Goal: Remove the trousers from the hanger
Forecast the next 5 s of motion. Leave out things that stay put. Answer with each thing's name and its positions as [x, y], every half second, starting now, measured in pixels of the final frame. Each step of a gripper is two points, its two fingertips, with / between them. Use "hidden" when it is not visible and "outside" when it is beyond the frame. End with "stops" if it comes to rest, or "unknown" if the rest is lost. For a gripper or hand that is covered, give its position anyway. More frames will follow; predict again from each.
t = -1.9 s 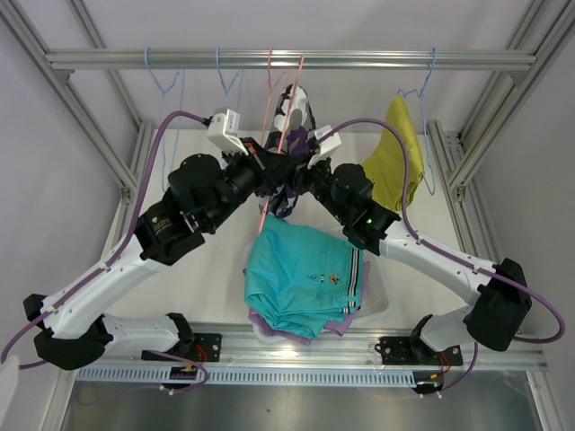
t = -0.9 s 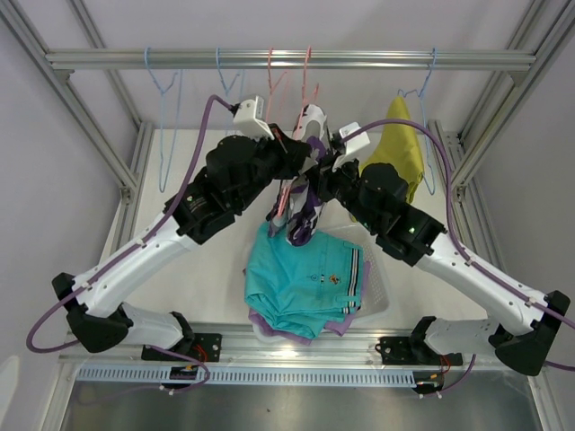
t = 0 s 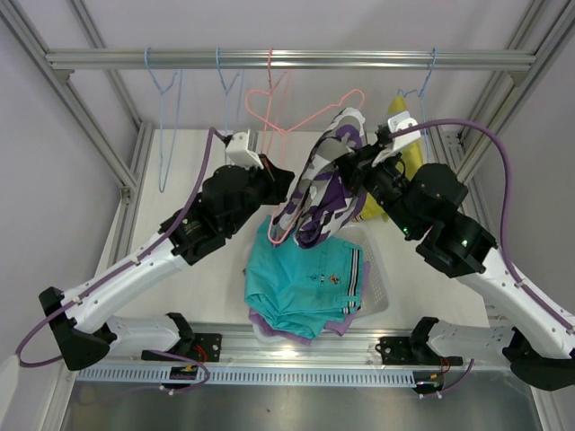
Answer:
purple camouflage trousers: [323, 181] [331, 160] [332, 155] [335, 151] [336, 154] [339, 164] [350, 174] [373, 177] [394, 212] [368, 255] [324, 265]
pink wire hanger: [305, 154] [305, 149] [309, 150] [312, 155] [312, 166] [312, 175] [307, 192] [300, 199] [286, 200] [274, 204] [270, 207]
pink wire hanger: [272, 119] [272, 119] [274, 119] [277, 118] [281, 117] [285, 117] [281, 116] [285, 113] [275, 107] [274, 117] [269, 117]
left gripper: [294, 173]/[294, 177] [295, 176]/[295, 180] [296, 179]/[296, 182] [295, 186]/[297, 189] [293, 201]/[295, 203] [291, 208]/[294, 210] [286, 215]/[289, 217] [273, 219]/[277, 221] [263, 220]/[267, 222] [259, 227]/[259, 230] [256, 228]/[257, 231]
right gripper: [335, 162]/[337, 166] [326, 127]/[327, 131] [319, 128]/[320, 132] [321, 131]/[322, 135] [330, 133]/[331, 138] [343, 142]/[344, 147] [372, 155]/[373, 159] [403, 160]/[404, 165] [424, 192]/[425, 197] [380, 231]/[382, 236] [313, 244]/[315, 247]

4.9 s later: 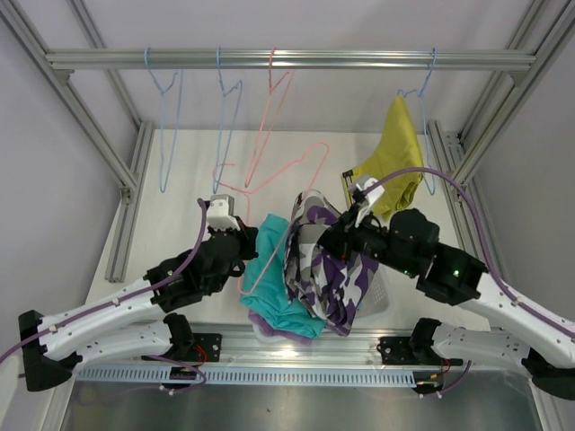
purple camouflage trousers: [327, 264] [307, 272] [304, 272] [302, 272] stops
pink wire hanger: [272, 207] [259, 207] [254, 211] [242, 212] [235, 217] [230, 227] [215, 234] [207, 232] [257, 178] [312, 133] [317, 123]
blue wire hanger: [226, 120] [225, 119] [264, 118] [258, 120] [258, 120] [263, 119] stops
left gripper: [257, 228]/[258, 232] [249, 226]/[250, 230] [249, 225]/[249, 229] [238, 225]/[238, 229] [230, 230]/[230, 233] [224, 239]/[224, 242] [205, 250]/[205, 254] [191, 252]/[192, 256] [244, 196]/[244, 200] [305, 146]/[306, 150] [318, 126]/[320, 129]
right gripper: [318, 240]/[320, 243] [278, 269]/[280, 274] [274, 265]/[262, 292] [281, 266]/[274, 282] [290, 263]/[283, 276] [300, 254]/[287, 271] [311, 253]/[296, 271] [319, 253]/[305, 271] [330, 258]/[314, 278] [334, 261]/[316, 281] [331, 269]/[314, 290]

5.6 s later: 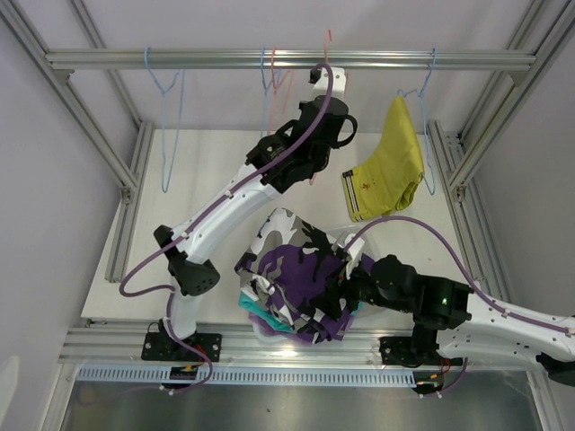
pink wire hanger: [323, 110] [334, 112] [335, 119] [337, 119] stops
left gripper: [334, 101]/[338, 101] [343, 101]/[347, 101] [343, 106]/[347, 107] [360, 109]/[372, 121] [378, 113]/[398, 136] [396, 117]/[423, 151] [414, 114]/[449, 151] [415, 113]/[452, 147] [409, 107]/[458, 135] [407, 108]/[455, 133] [410, 113]/[451, 132]
right gripper: [328, 279]/[311, 303] [327, 279]/[310, 303] [327, 279]/[310, 303] [324, 287]/[307, 309] [321, 295]/[305, 316] [317, 303]/[302, 323] [318, 307]/[304, 327] [321, 311]/[307, 331] [317, 311]/[303, 333] stops

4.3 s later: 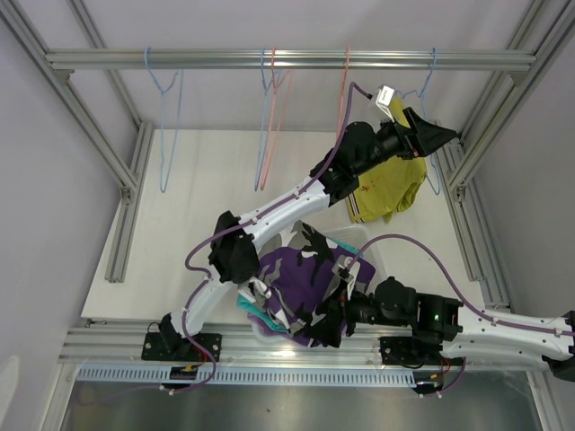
pink wire hanger: [341, 119] [341, 119] [341, 119] [341, 119] [341, 119] [341, 119] [341, 119] [341, 119] [341, 119] [331, 117] [291, 117]
yellow trousers: [389, 169] [389, 169] [389, 169] [385, 163] [385, 163] [385, 163] [384, 158] [386, 151] [374, 153] [339, 161] [318, 163]
blue notched wire hanger: [422, 122] [422, 122] [422, 122] [419, 122] [419, 122] [420, 121] [420, 114] [423, 107] [401, 104] [363, 108] [317, 119]
left gripper: [408, 108]/[456, 134] [404, 109]/[452, 132] [422, 122]/[449, 133] [443, 131]/[445, 135] [443, 131]/[444, 135] [444, 130]/[445, 134] [446, 124]/[446, 127] [448, 118]/[449, 121] [424, 115]/[425, 119] [386, 118]/[387, 122] [341, 132]/[342, 135]
right gripper: [316, 311]/[302, 333] [316, 311]/[302, 333] [316, 311]/[302, 333] [316, 311]/[302, 333] [316, 311]/[302, 333] [316, 311]/[302, 333] [314, 311]/[299, 333] [308, 311]/[293, 334] [324, 310]/[311, 336] [333, 296]/[320, 326] [359, 255]/[347, 288]

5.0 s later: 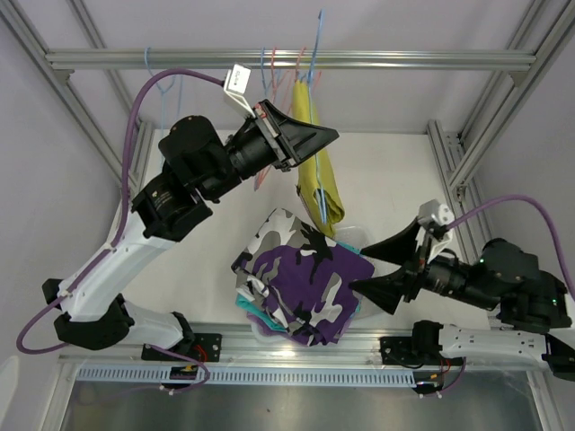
pink wire hanger: [287, 117] [282, 118] [281, 118] [279, 118] [275, 118] [276, 118] [276, 118] [277, 118] [281, 119] stops
yellow trousers: [316, 163] [312, 165] [310, 166] [304, 167] [301, 170] [301, 171] [302, 169] [305, 167] [312, 164] [334, 166] [359, 174]
blue notched wire hanger: [314, 119] [310, 130] [304, 136] [299, 145] [296, 152] [293, 153] [290, 154] [286, 156] [287, 158] [305, 162] [324, 173]
left gripper: [338, 133]/[339, 136] [331, 143]/[332, 147] [324, 151]/[324, 154] [317, 160]/[317, 164] [314, 166]/[314, 170] [311, 167]/[311, 170] [307, 168]/[307, 172] [300, 171]/[300, 175] [297, 177]/[297, 180] [302, 189]/[302, 193] [313, 200]/[313, 204]
right gripper: [361, 251]/[349, 285] [346, 222]/[314, 245] [326, 228]/[302, 229] [315, 215]/[295, 207] [312, 199]/[295, 207] [307, 181]/[298, 203] [307, 175]/[303, 194] [313, 172]/[311, 184] [323, 166]/[322, 173] [355, 154]/[354, 161] [390, 153]/[390, 160]

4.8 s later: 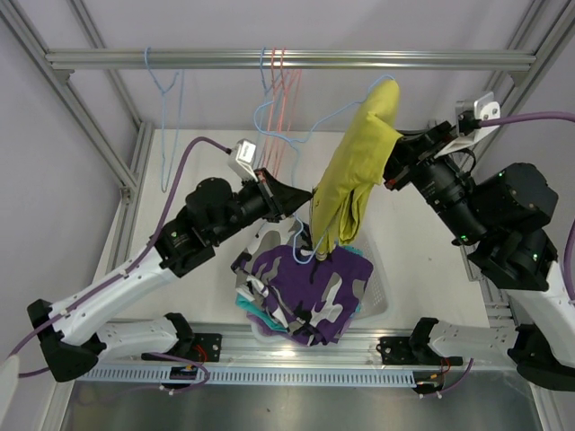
yellow trousers: [354, 169] [368, 185] [391, 206] [417, 243] [339, 277] [309, 289] stops
blue notched wire hanger: [323, 163] [326, 194] [314, 209] [276, 190] [235, 186] [201, 182] [193, 184] [186, 188] [206, 182] [259, 167] [285, 166]
left gripper: [312, 193]/[312, 197] [314, 214]/[314, 218] [301, 226]/[301, 230] [260, 211]/[260, 215] [226, 215]/[226, 219] [198, 217]/[198, 221] [191, 219]/[191, 223] [183, 224]/[183, 228] [195, 218]/[195, 222] [237, 201]/[237, 204] [264, 195]/[264, 199]
right gripper: [382, 153]/[381, 160] [407, 153]/[407, 160] [434, 170]/[434, 177] [453, 219]/[453, 226] [308, 248]/[310, 253] [250, 255]/[234, 281] [273, 243]/[261, 275] [275, 262]/[262, 287] [299, 253]/[284, 278] [335, 224]/[316, 252] [325, 238]/[311, 254]

